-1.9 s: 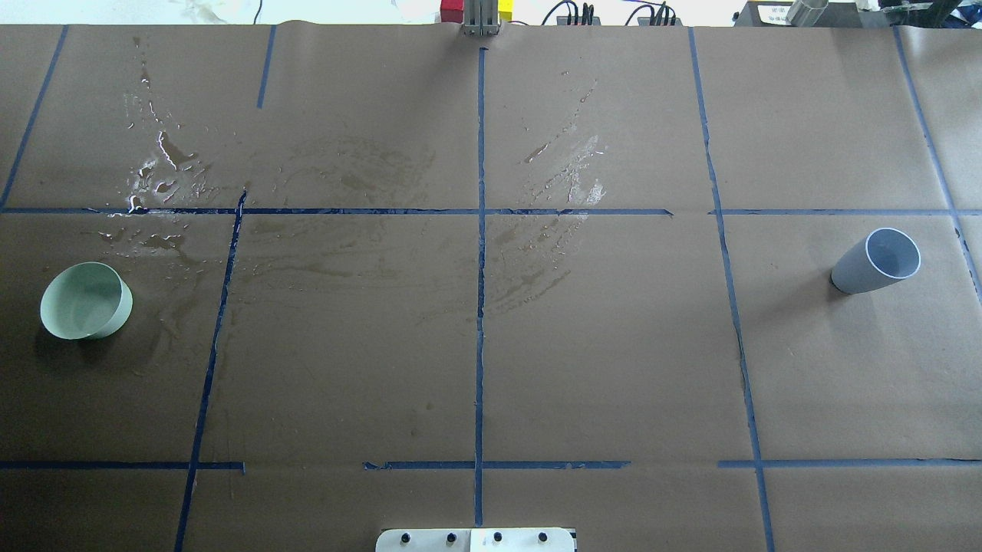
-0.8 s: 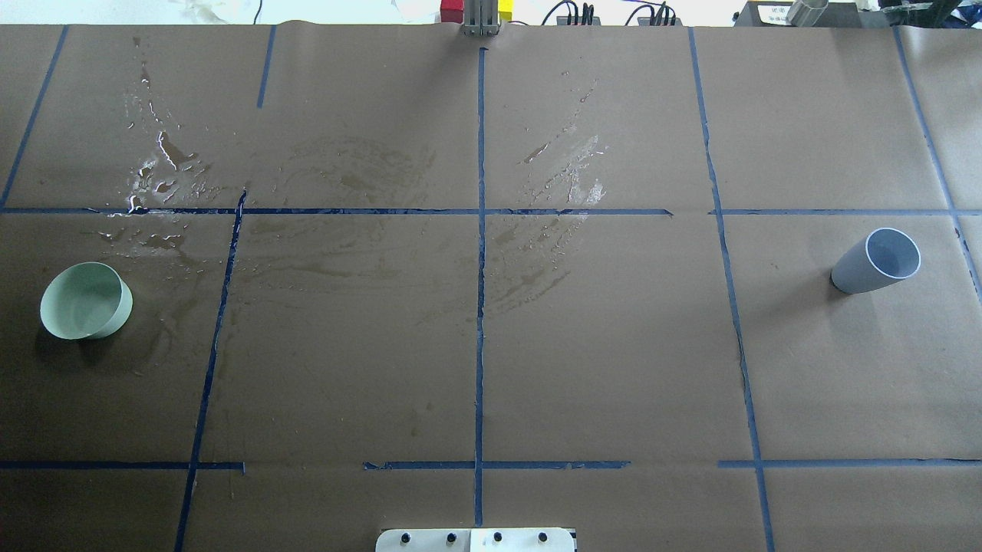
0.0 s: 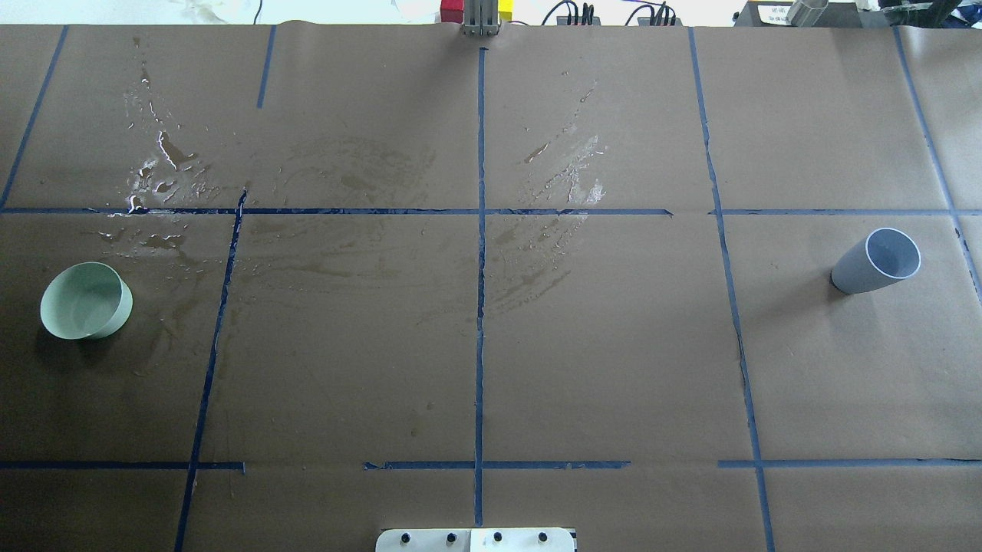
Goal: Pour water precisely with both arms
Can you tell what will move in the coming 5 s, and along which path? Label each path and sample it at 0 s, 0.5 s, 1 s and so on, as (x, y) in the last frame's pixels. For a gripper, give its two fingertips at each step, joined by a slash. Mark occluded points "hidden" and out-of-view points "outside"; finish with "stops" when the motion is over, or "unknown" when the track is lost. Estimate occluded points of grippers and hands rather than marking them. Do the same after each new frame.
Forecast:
mint green bowl: (86, 301) (86, 301) (86, 301) (96, 296) (142, 272) (212, 225) (425, 240) (466, 258) (482, 273) stops
robot's left gripper: outside outside/(54, 275) (25, 303)/(77, 299) (53, 304)/(69, 303) (102, 281)/(104, 281) (223, 223)/(225, 223) (384, 252)/(386, 252) (442, 273)/(444, 273) (436, 281)/(452, 278) (354, 257)/(411, 253) (183, 230)/(249, 241)

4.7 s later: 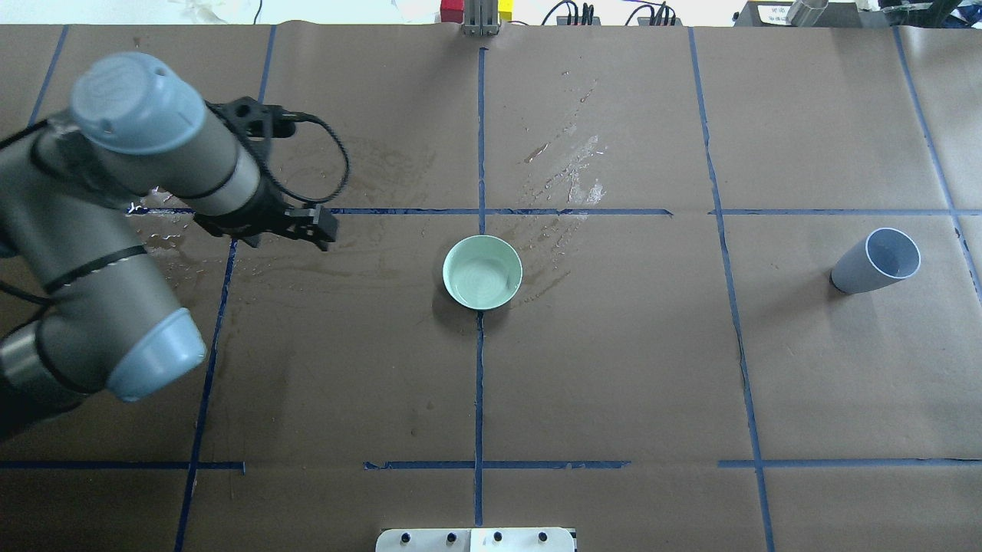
robot's left gripper: (272, 243)/(335, 246) (133, 223)/(200, 236) (133, 223)/(202, 230) (147, 225)/(216, 229) (155, 231)/(223, 235) stops
robot's right gripper: outside (978, 224)/outside (910, 243)/(970, 238) (890, 286)/(950, 281) (883, 299)/(940, 295) (865, 307)/(922, 303) (853, 307)/(909, 303) (844, 295)/(901, 291) (836, 287)/(894, 285) (833, 283)/(891, 280) (836, 278)/(895, 275)

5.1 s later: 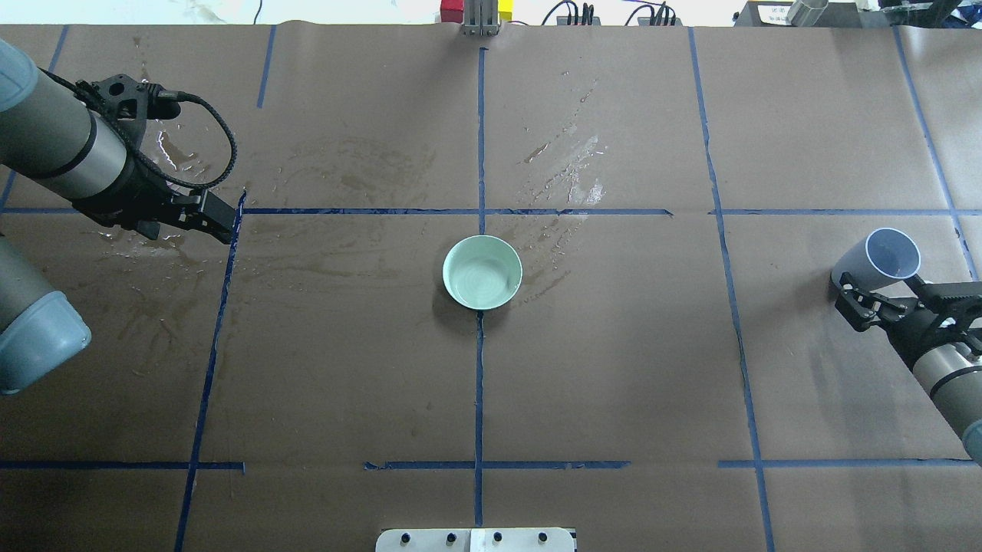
tall blue-grey cup: (876, 261) (876, 261) (879, 261) (878, 255) (874, 248) (858, 239) (810, 225) (736, 211) (629, 204) (573, 219) (543, 239)
robot's left gripper: (157, 233)/(225, 237) (157, 233)/(225, 237) (157, 233)/(225, 237) (157, 233)/(225, 237) (157, 233)/(225, 237) (157, 233)/(225, 237) (158, 233)/(226, 237) (165, 237)/(233, 240) (177, 241)/(244, 244) stops
robot's right gripper: (837, 278)/(896, 275) (837, 272)/(896, 270) (833, 263)/(892, 262) (827, 257)/(885, 256) (832, 251)/(880, 250) (812, 242)/(862, 236) (766, 232)/(816, 218) (695, 219)/(744, 199) (593, 219)/(639, 196) (530, 245)/(570, 218) (525, 253)/(557, 223)

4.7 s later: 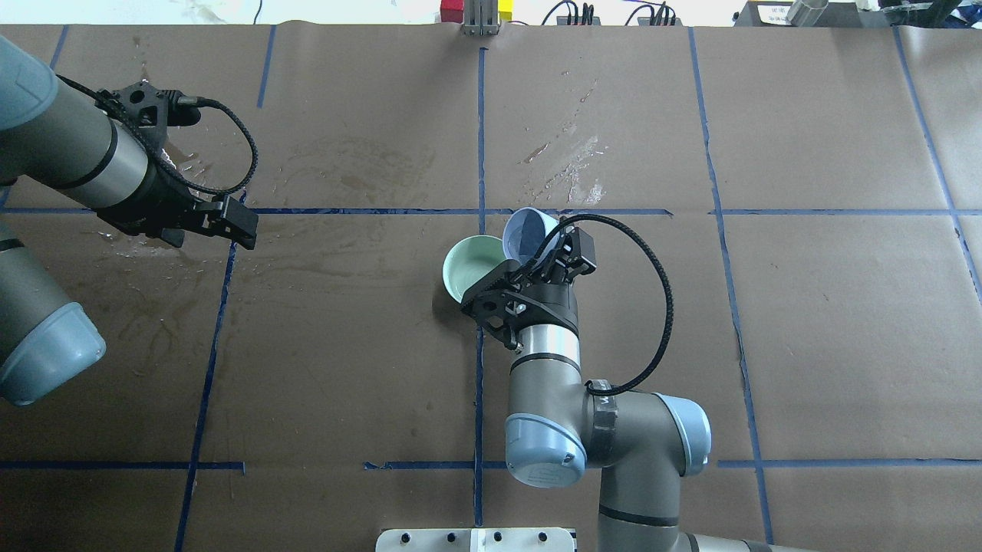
tall blue-grey cup: (542, 238) (545, 241) (548, 241) (548, 239) (548, 239) (548, 236) (548, 235) (548, 232) (554, 222) (560, 211) (567, 200)
robot's right gripper: (525, 252)/(561, 224) (527, 252)/(555, 221) (531, 250)/(553, 217) (532, 249)/(553, 216) (532, 249)/(553, 215) (531, 247)/(553, 214) (530, 245)/(553, 212) (530, 244)/(554, 210) (520, 239)/(549, 206) (509, 226)/(551, 198) (525, 218)/(575, 199)

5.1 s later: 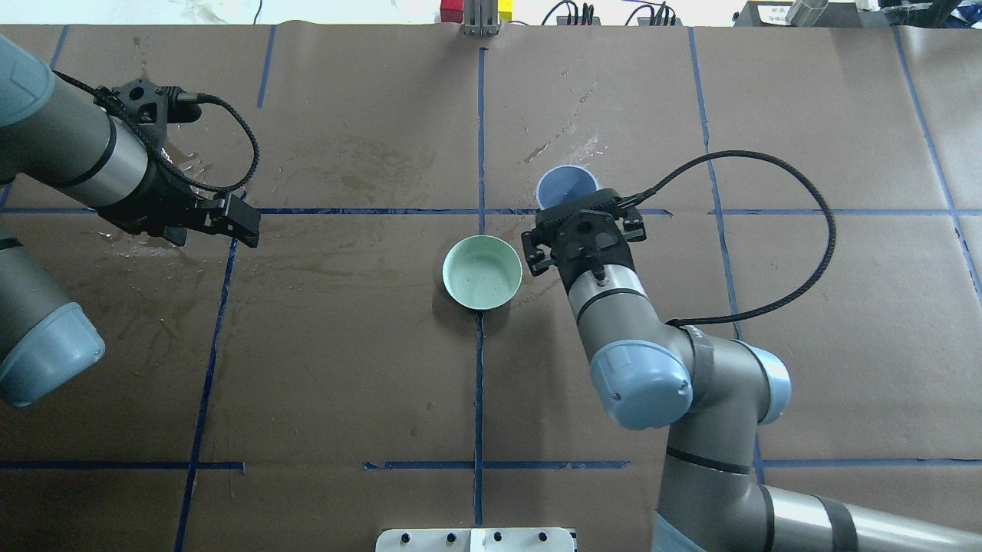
tall blue-grey cup: (568, 198) (673, 187) (762, 192) (835, 199) (857, 210) (869, 219) (875, 224) (875, 226) (877, 229) stops
robot's right gripper: (538, 216)/(588, 198) (636, 203)/(688, 190) (742, 198)/(795, 190) (790, 207)/(840, 202) (818, 219)/(865, 215) (830, 228)/(876, 224) (830, 229)/(876, 225) (830, 231)/(882, 226) (833, 232)/(888, 228) (838, 233)/(893, 229) (843, 234)/(898, 230)

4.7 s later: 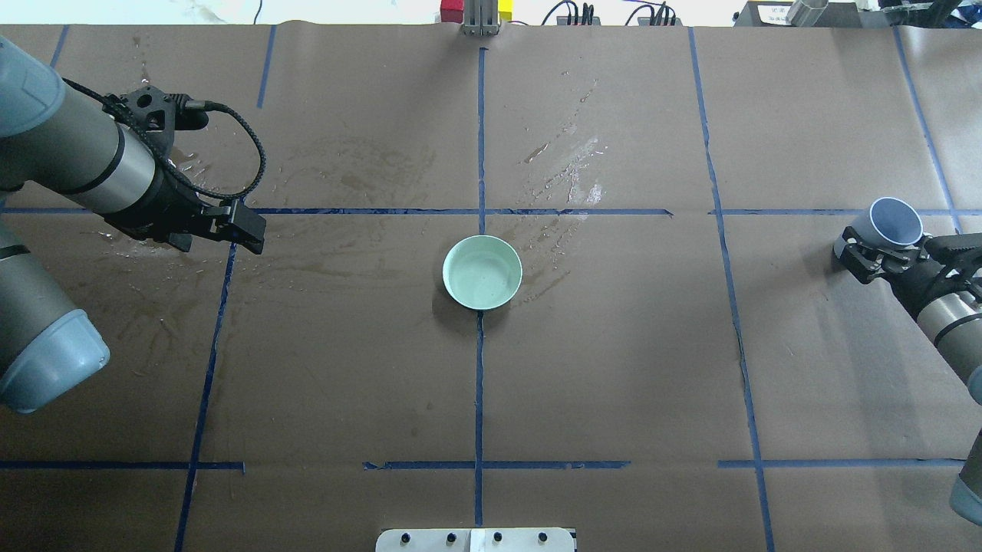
robot's left gripper: (190, 245)/(256, 247) (189, 245)/(256, 247) (189, 245)/(256, 247) (189, 245)/(256, 248) (189, 245)/(256, 248) (190, 245)/(257, 247) (190, 246)/(258, 247) (196, 251)/(263, 253) (197, 252)/(264, 254) (199, 254)/(266, 256) (240, 278)/(307, 279)
robot's right gripper: (841, 233)/(896, 229) (848, 237)/(902, 233) (848, 247)/(901, 242) (853, 263)/(904, 256) (882, 285)/(933, 276) (938, 314)/outside (972, 326)/outside outside outside outside outside

